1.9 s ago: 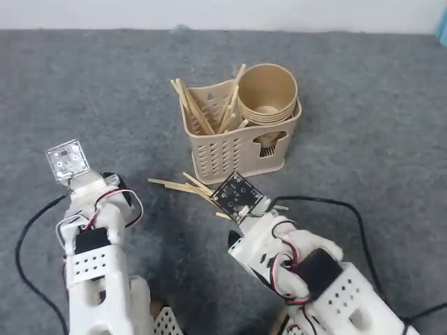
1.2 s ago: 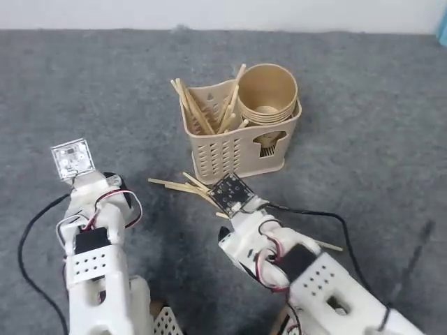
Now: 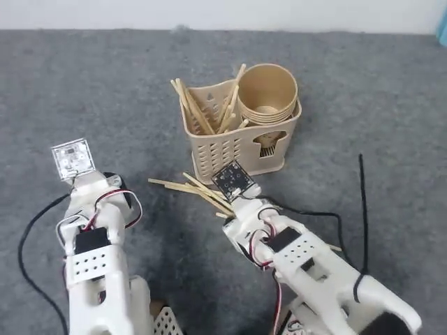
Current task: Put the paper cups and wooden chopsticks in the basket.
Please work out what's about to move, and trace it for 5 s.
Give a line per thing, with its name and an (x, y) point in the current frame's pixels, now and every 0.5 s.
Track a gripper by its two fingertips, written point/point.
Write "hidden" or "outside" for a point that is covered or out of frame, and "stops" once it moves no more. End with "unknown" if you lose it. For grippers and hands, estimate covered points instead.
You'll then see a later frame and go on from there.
wooden chopstick: (231, 209) (230, 212) (232, 215) (233, 210) (234, 208) (232, 227) (235, 236) (252, 236) (272, 235) (268, 236) (261, 240)
wooden chopstick: (237, 217) (234, 218) (230, 219) (229, 209) (229, 203) (222, 229) (219, 239) stops
wooden chopstick: (279, 232) (277, 234) (271, 248) (270, 247) (266, 245) (254, 249) stops
right gripper: (230, 221)/(247, 209) (237, 225)/(246, 216) (239, 226)/(244, 221) (236, 219)/(243, 214) (232, 212)/(239, 208) (227, 229)/(234, 224) (227, 233)/(234, 229) (231, 208)/(238, 204) (237, 176)/(242, 174) (242, 192)/(248, 190) (242, 214)/(249, 211)

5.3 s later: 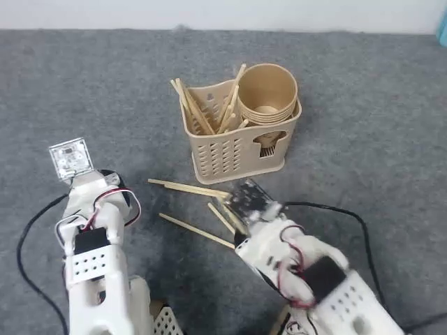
wooden chopstick: (254, 245) (233, 230) (200, 270) (200, 270) (200, 270) (193, 230) (180, 164) (185, 91) (199, 81) (200, 106) (196, 113)
left gripper: (100, 172)/(105, 170) (100, 172)/(105, 170) (100, 172)/(105, 170) (86, 173)/(92, 172) (69, 175)/(76, 173) (64, 176)/(71, 174) stops
right gripper: (237, 232)/(244, 228) (235, 239)/(244, 231) (220, 241)/(236, 227) (201, 259)/(215, 244) (193, 269)/(201, 260) (187, 230)/(194, 225) (177, 168)/(184, 163) (182, 94)/(190, 89) (190, 74)/(204, 64) (205, 95)/(222, 83) (209, 140)/(224, 128)

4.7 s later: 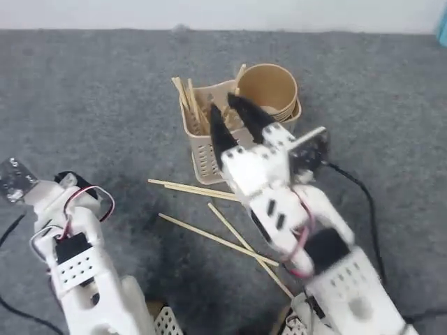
wooden chopstick: (219, 239) (219, 239) (219, 239) (217, 241) (206, 227) (207, 182) (235, 116) (237, 69) (231, 84) (233, 115) (232, 123)
right gripper: (213, 105)/(229, 94) (207, 163)/(221, 150) (200, 221)/(213, 205) (199, 238)/(207, 229) (191, 220)/(197, 215) (196, 172)/(204, 168) (227, 110)/(239, 107) (232, 59)/(244, 58) (223, 59)/(234, 57) (219, 105)/(233, 99) (217, 176)/(233, 169)

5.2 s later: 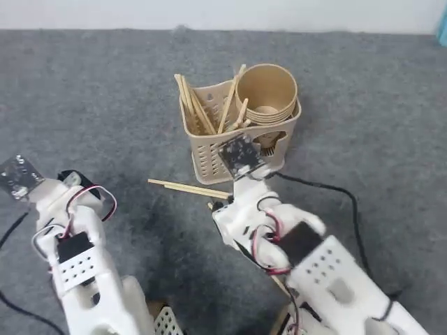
wooden chopstick: (251, 251) (250, 254) (250, 258) (249, 262) (242, 237) (241, 184) (241, 128) (206, 74) (200, 82) (213, 111) (223, 134)
left gripper: (66, 172)/(72, 171) (66, 172)/(72, 171) (66, 172)/(72, 171) (66, 172)/(72, 171) (67, 172)/(73, 170) (69, 170)/(75, 169) (69, 170)/(75, 169) (69, 170)/(75, 169) (63, 173)/(74, 166) (73, 177)/(86, 169) (86, 181)/(102, 172)
right gripper: (216, 204)/(233, 196) (217, 216)/(231, 208) (219, 227)/(228, 220) (220, 238)/(226, 232) (217, 207)/(224, 203) (240, 159)/(249, 155) (248, 111)/(260, 107) (206, 43)/(216, 40) (197, 59)/(205, 57) (227, 128)/(238, 126) (254, 190)/(268, 186)

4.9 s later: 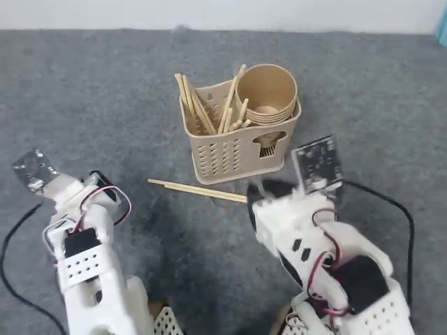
wooden chopstick: (209, 191) (209, 191) (209, 191) (202, 208) (200, 213) (199, 217) (192, 219) (184, 220) (161, 195) (98, 110) (79, 64)
left gripper: (81, 180)/(96, 172) (107, 186)/(124, 175) (131, 186)/(149, 175) (139, 184)/(155, 175) (142, 180)/(159, 170) (148, 182)/(161, 174) (149, 178)/(158, 172) (147, 171)/(154, 167) (131, 144)/(137, 142) (75, 73)/(83, 71) (27, 39)/(36, 36)
right gripper: (251, 184)/(264, 181) (269, 212)/(284, 206) (270, 223)/(284, 217) stops

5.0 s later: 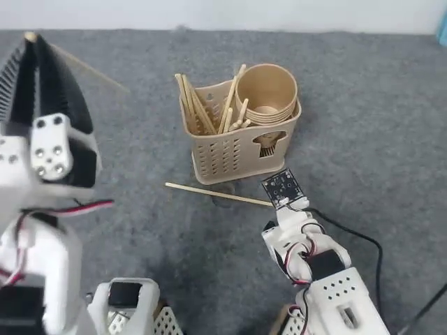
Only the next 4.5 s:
wooden chopstick: (79, 64) (134, 53) (187, 66) (198, 101) (198, 134) stops
left gripper: (27, 39)/(36, 36) (83, 3)/(94, 1) (160, 5)/(169, 3) (161, 26)/(187, 25) (118, 70)/(162, 63) (101, 143)/(130, 130) (128, 166)/(152, 152) (148, 171)/(169, 156) (159, 186)/(176, 174) (162, 187)/(176, 177)

